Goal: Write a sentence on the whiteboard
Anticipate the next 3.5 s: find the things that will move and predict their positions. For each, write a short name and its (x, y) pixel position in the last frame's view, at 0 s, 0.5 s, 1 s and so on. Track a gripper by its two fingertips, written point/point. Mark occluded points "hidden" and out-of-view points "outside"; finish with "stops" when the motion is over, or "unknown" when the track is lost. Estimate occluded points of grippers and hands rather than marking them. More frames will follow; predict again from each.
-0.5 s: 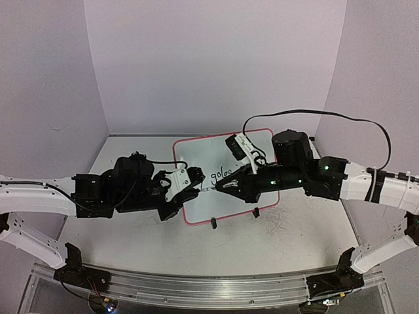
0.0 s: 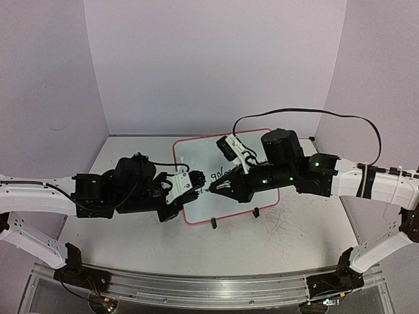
white marker pen: (214, 188) hidden hidden hidden (230, 169) (243, 172) (299, 183) (300, 205)
black marker cap: (194, 193) hidden hidden hidden (213, 171) (229, 175) (290, 183) (292, 195)
robot's left gripper: (194, 194)/(195, 198) (197, 208)/(198, 212) (195, 211)/(196, 214) (190, 208)/(191, 211) (170, 145)/(190, 166) (169, 152)/(188, 160) (166, 155)/(186, 161) (158, 150)/(179, 156)
robot's right gripper: (211, 189)/(212, 188) (210, 204)/(210, 203) (205, 209)/(205, 208) (199, 206)/(200, 206) (225, 169)/(226, 168) (240, 174)/(241, 174) (313, 175)/(314, 175) (303, 191)/(313, 197)

